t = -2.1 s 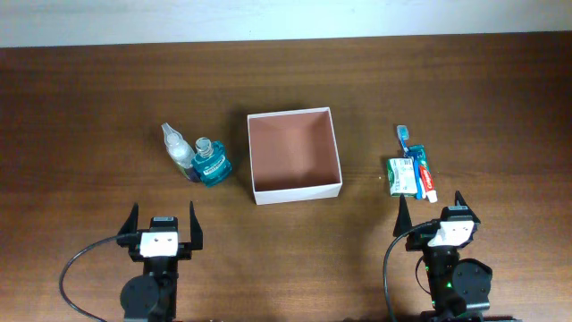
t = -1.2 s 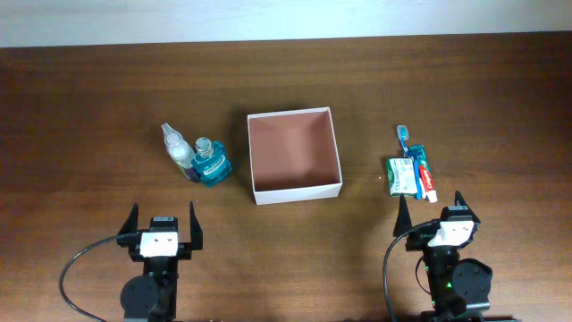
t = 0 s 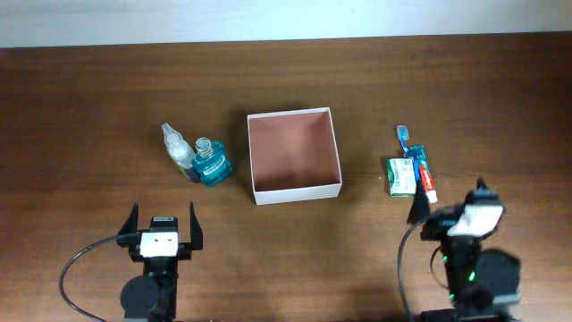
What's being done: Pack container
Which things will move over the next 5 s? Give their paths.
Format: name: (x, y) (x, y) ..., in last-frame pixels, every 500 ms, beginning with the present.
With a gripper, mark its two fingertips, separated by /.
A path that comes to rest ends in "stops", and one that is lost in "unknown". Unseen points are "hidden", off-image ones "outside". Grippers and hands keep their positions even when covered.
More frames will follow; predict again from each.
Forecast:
robot's left gripper: (139, 204)/(190, 204) (139, 204)/(190, 204) (139, 204)/(190, 204) (139, 204)/(190, 204) (139, 204)/(190, 204) (139, 204)/(190, 204) (139, 204)/(190, 203) (128, 191)/(184, 189) (143, 194)/(194, 196) (148, 193)/(198, 197) (168, 191)/(216, 203)
robot's right gripper: (419, 177)/(472, 178) (409, 161)/(460, 160) (400, 165)/(434, 165) (387, 182)/(416, 182) (376, 179)/(414, 176) (375, 176)/(414, 172) stops

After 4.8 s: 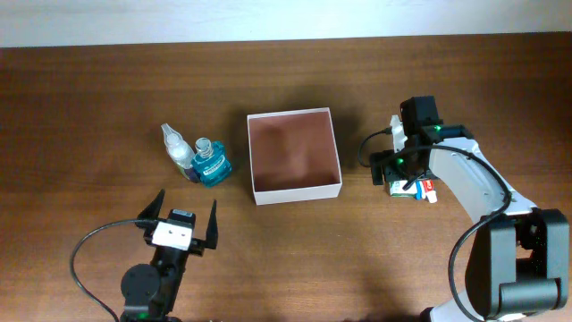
teal mouthwash bottle: (211, 164) (211, 164) (211, 164) (211, 164) (211, 164) (211, 164) (211, 159) (210, 137) (231, 113) (257, 105) (266, 113)
robot's left gripper: (165, 191)/(213, 202) (173, 189)/(220, 204) (141, 140)/(198, 154) (188, 130)/(220, 136) (187, 138)/(220, 137) (197, 139)/(221, 138) (200, 147)/(216, 146) (200, 141)/(213, 140) (190, 89)/(206, 88) (259, 86)/(273, 87) (263, 91)/(276, 95)

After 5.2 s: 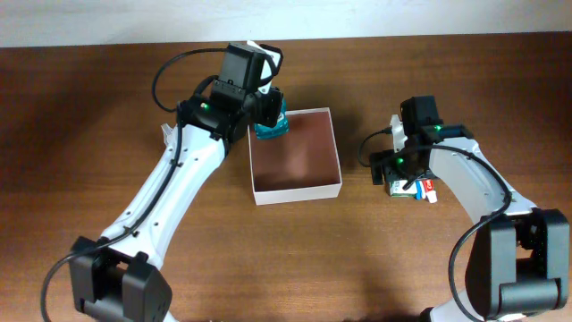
robot's left gripper: (262, 92)/(275, 96) (263, 98)/(276, 102) (259, 97)/(271, 100) (254, 98)/(278, 105) (246, 86)/(272, 94) (142, 121)/(181, 112) (135, 142)/(168, 123) (151, 143)/(182, 127) (160, 141)/(182, 129) (168, 143)/(181, 137) (171, 138)/(185, 133)

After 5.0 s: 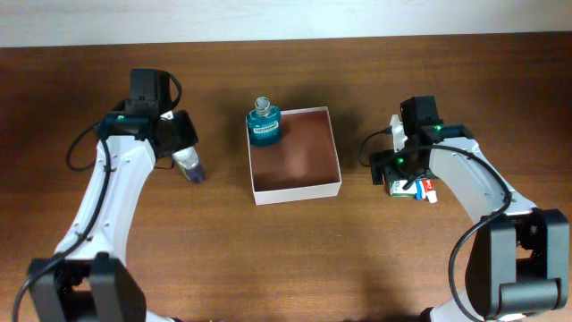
clear pump bottle with purple liquid: (185, 157) (231, 146) (265, 155) (265, 153) (261, 157) (261, 157) (263, 157) hidden hidden hidden (259, 155)
robot's left gripper: (172, 139)/(186, 134) (219, 111)/(235, 110) (266, 116)/(281, 117) (267, 115)/(281, 117) (263, 125)/(277, 127) (254, 133)/(272, 136) (252, 135)/(271, 138) (249, 127)/(268, 130) (288, 150)/(288, 150) (287, 164)/(287, 164) (284, 158)/(284, 158)

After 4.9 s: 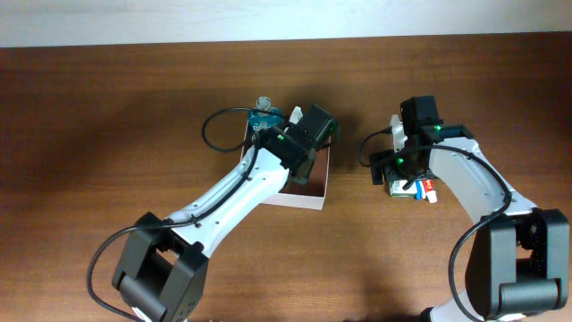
robot's left gripper: (283, 159)/(283, 159) (276, 160)/(276, 160) (270, 158)/(270, 158) (288, 159)/(288, 159) (194, 123)/(194, 123) (200, 150)/(200, 150) (228, 161)/(228, 161) (242, 162)/(242, 162) (248, 163)/(248, 163) (240, 160)/(240, 160) (177, 158)/(211, 140)

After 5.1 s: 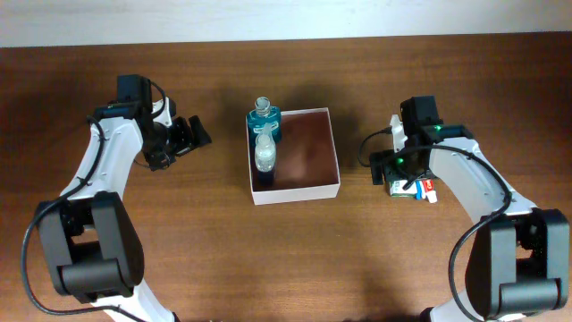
green and white soap pack: (401, 177) (401, 177) (401, 177) (400, 178) (398, 178) (394, 179) (394, 179) (393, 180) (379, 145) (326, 133) (306, 138)
robot's right gripper: (375, 175)/(414, 171) (374, 173)/(413, 170) (382, 174)/(422, 172) (381, 173)/(412, 173) (385, 177)/(405, 176) (384, 177)/(407, 177) (385, 178)/(404, 178) (389, 178)/(400, 178) (375, 135)/(385, 135) (311, 131)/(321, 128) (300, 139)/(309, 137)

